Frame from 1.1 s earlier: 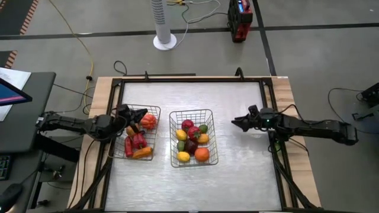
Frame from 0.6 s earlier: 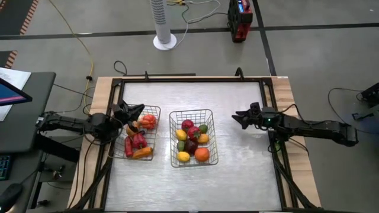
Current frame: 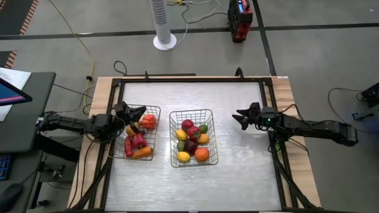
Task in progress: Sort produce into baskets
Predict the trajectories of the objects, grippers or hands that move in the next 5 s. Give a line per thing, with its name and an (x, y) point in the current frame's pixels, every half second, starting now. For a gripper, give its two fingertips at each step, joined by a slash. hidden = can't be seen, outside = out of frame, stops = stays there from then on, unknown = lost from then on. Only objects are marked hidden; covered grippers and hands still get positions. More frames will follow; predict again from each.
robot's left gripper: (146, 108)/(146, 108) (147, 108)/(147, 109) (147, 109)/(147, 109) (148, 115)/(148, 115) stops
robot's right gripper: (232, 115)/(236, 111) (238, 110)/(240, 105) stops

